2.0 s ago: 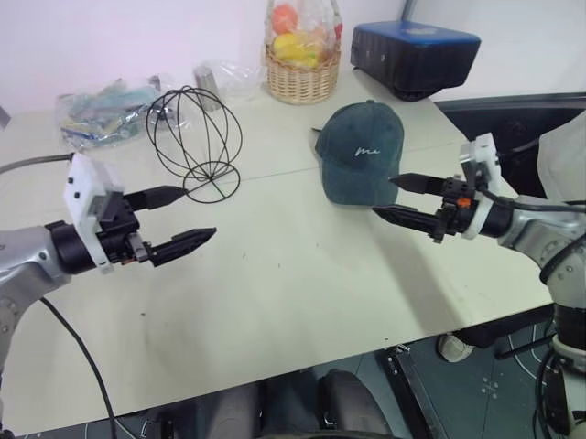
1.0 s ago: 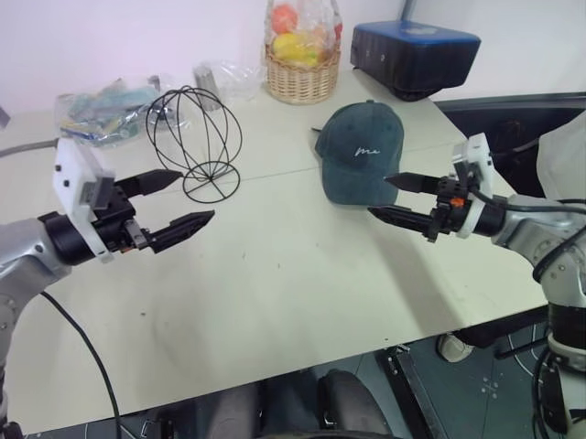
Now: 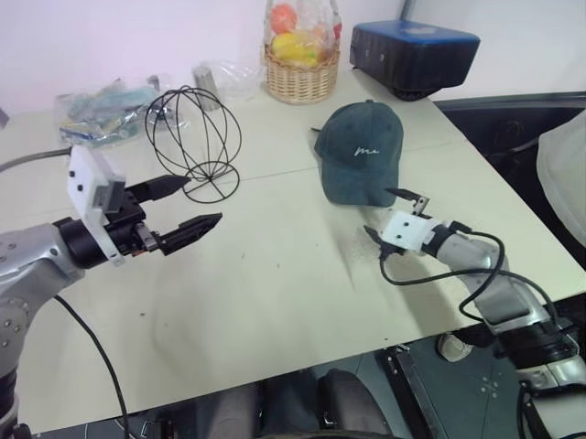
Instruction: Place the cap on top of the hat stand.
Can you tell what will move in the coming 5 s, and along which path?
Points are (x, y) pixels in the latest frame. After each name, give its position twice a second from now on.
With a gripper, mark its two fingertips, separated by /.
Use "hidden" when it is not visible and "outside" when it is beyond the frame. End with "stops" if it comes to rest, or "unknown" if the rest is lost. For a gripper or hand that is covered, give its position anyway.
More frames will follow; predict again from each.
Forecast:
dark teal baseball cap: (360, 154) (360, 154) (360, 154) (360, 152) (359, 150) (355, 122) (352, 94) (330, 51) (255, 19) (233, 45) (219, 48)
left gripper: (190, 178)/(223, 214) (194, 179)/(227, 215) (194, 181)/(227, 216) (194, 179)/(228, 214) (192, 174)/(228, 211) (184, 175)/(219, 208) (176, 177)/(211, 205) (162, 180)/(197, 204) (133, 180)/(172, 197) (124, 181)/(166, 195) (123, 181)/(165, 194)
right gripper: (385, 189)/(363, 226) (387, 172)/(369, 208) (389, 177)/(373, 210) (405, 169)/(388, 201) (396, 190)/(393, 196) (400, 163)/(396, 169) (403, 136)/(398, 142) (388, 100)/(384, 107) (319, 70)/(314, 78) (276, 86)/(272, 91) (244, 73)/(241, 80)

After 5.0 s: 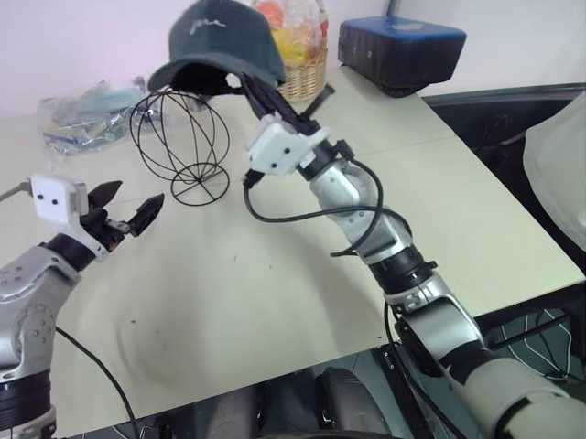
dark teal baseball cap: (219, 48) (161, 34) (154, 58) (165, 87) (161, 113) (172, 144) (174, 146) (173, 151) (173, 155) stops
left gripper: (123, 181)/(165, 194) (102, 187)/(147, 198) (94, 187)/(142, 198) (96, 188)/(144, 200) (93, 185)/(141, 198) (94, 187)/(142, 199) (98, 193)/(145, 205) (107, 210)/(150, 226) (103, 222)/(146, 243) (83, 219)/(129, 244) (87, 218)/(131, 246)
right gripper: (244, 73)/(241, 80) (186, 70)/(183, 77) (187, 104)/(183, 110) (200, 138)/(198, 145) (192, 167)/(190, 173) (199, 186)/(197, 192) (200, 198)/(200, 204) (200, 206)/(200, 211) (201, 211)/(201, 217) stops

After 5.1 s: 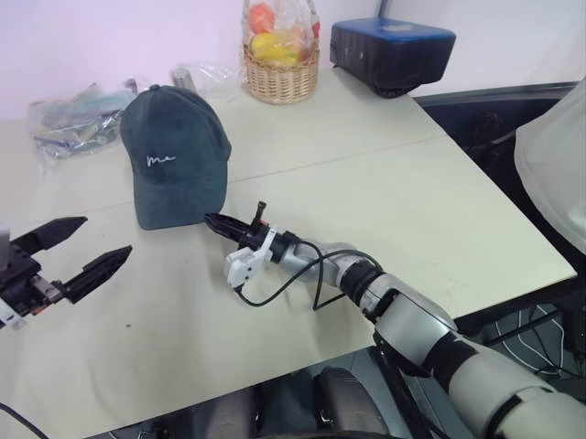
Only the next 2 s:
left gripper: (88, 218)/(132, 246) (92, 214)/(136, 242) (96, 213)/(139, 242) (100, 211)/(143, 242) (94, 209)/(137, 242)
right gripper: (205, 214)/(204, 219) (210, 209)/(209, 226) (223, 198)/(219, 229) (266, 192)/(258, 227) (294, 185)/(287, 220)

